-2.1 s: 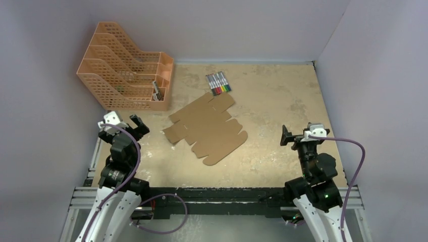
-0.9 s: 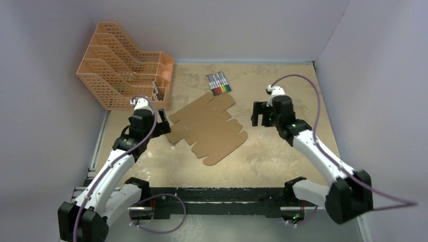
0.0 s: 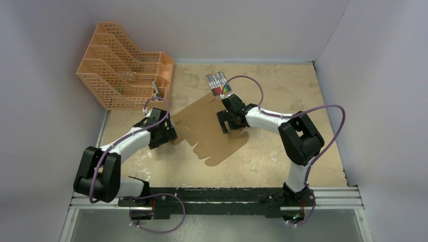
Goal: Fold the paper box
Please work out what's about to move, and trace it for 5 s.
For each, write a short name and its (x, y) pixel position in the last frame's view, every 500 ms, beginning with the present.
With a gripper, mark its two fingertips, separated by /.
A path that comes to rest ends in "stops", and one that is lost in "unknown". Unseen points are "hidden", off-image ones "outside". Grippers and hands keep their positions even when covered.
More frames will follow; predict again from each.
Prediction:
brown cardboard box blank: (208, 128) (219, 136) (226, 142) (226, 142) (227, 141) (229, 140) (229, 140) (230, 140) stops
robot's left gripper: (159, 145)/(174, 138) (171, 134)/(184, 131) (181, 125)/(193, 122) (179, 138)/(191, 135) (187, 132)/(199, 129) (182, 124)/(195, 122) (186, 134)/(198, 131) (201, 141)/(211, 138) (206, 139)/(215, 136) (213, 138)/(219, 136) (209, 135)/(219, 133)
robot's right gripper: (227, 130)/(243, 123) (240, 144)/(256, 137) (239, 145)/(258, 142) (242, 150)/(260, 149) (232, 155)/(250, 155) (233, 147)/(252, 144) (236, 119)/(253, 115) (230, 132)/(245, 129) stops

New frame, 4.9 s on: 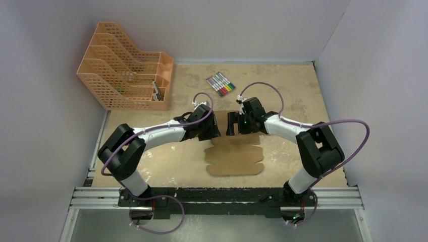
brown cardboard box blank: (233, 140) (233, 140) (233, 140) (233, 140) (232, 139) (231, 138) (226, 136) (226, 135) (221, 131) (228, 124) (230, 127)
robot's left gripper: (211, 137)/(220, 135) (198, 109)/(208, 107) (203, 116)/(211, 114) (209, 115)/(215, 114) (212, 113)/(216, 112) (209, 113)/(210, 113) (210, 105)/(211, 105) (212, 103)/(213, 103) (210, 102)/(213, 103) (192, 97)/(201, 98) (187, 104)/(199, 104)
robot's right gripper: (227, 133)/(243, 131) (228, 130)/(244, 127) (228, 130)/(244, 127) (226, 133)/(242, 130) (225, 132)/(240, 129) (225, 119)/(241, 115) (229, 105)/(240, 98) (230, 109)/(237, 102) (234, 108)/(234, 108) (238, 102)/(238, 102) (237, 104)/(237, 104)

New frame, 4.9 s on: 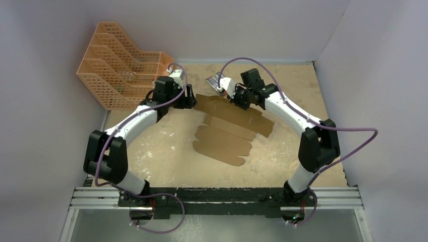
brown cardboard box blank: (230, 127) (229, 130) (230, 132) (230, 133) (230, 136) (231, 138) stops
robot's left gripper: (185, 101)/(197, 102) (186, 103)/(199, 104) (186, 103)/(197, 107) (194, 109)/(198, 111) (196, 111)/(198, 111) (198, 120)/(200, 121) (196, 126)/(198, 127) (206, 134)/(207, 135) (210, 137)/(213, 138) (204, 136)/(213, 139) (177, 114)/(193, 114)
robot's right gripper: (237, 104)/(237, 104) (234, 106)/(234, 106) (234, 108)/(234, 108) (233, 108)/(233, 108) (234, 108)/(234, 108) (234, 112)/(234, 112) (230, 116)/(230, 116) (229, 117)/(229, 117) (230, 119)/(230, 119) stops

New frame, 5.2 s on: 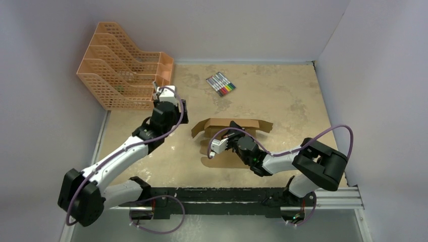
robot's left gripper: (170, 111)/(186, 111) (180, 118)/(193, 123) (193, 127)/(203, 132) (198, 128)/(208, 136) (200, 130)/(209, 137) (203, 130)/(211, 135) (202, 136)/(209, 140) (201, 135)/(209, 138) (203, 133)/(211, 136) (205, 129)/(212, 131) (204, 127)/(209, 128)
robot's right gripper: (230, 121)/(230, 121) (230, 122)/(230, 122) (230, 123)/(230, 123) (230, 123)/(230, 123) (229, 123)/(229, 123) (228, 123)/(228, 123) (227, 126)/(227, 126) (227, 127)/(227, 127) (227, 127)/(227, 127) (226, 127)/(226, 126) (225, 130)/(225, 128)

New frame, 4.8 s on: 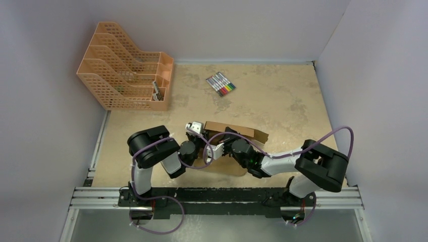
brown cardboard box blank: (227, 146) (225, 145) (224, 145) (222, 143) (220, 144) (219, 138) (217, 136) (215, 135) (214, 135) stops
robot's left gripper: (204, 127)/(209, 129) (203, 127)/(209, 128) (203, 128)/(208, 129) (200, 127)/(205, 128) (198, 126)/(202, 126) (196, 123)/(198, 123) (190, 124)/(193, 123) (184, 123)/(195, 121) (182, 130)/(195, 128) (171, 117)/(188, 111) (180, 124)/(195, 120)
robot's right gripper: (226, 128)/(226, 128) (227, 133)/(228, 126) (224, 117)/(230, 107) (214, 124)/(219, 115) (211, 127)/(216, 118) (207, 125)/(212, 117) (207, 126)/(211, 119) (211, 121)/(217, 113) (222, 105)/(231, 97) (240, 110)/(249, 103) (231, 116)/(245, 105)

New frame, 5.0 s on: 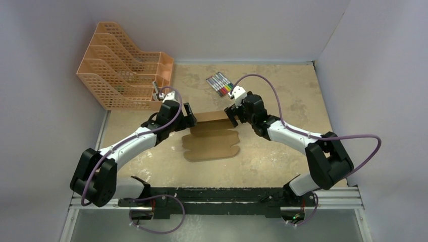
robot's right gripper: (231, 116)/(245, 105) (228, 115)/(244, 106) (236, 111)/(254, 104) (234, 126)/(246, 126) (230, 125)/(238, 125) (229, 121)/(232, 121) (223, 120)/(225, 119) (221, 121)/(227, 118) (234, 118)/(245, 111) (237, 114)/(246, 103) (232, 111)/(236, 105)

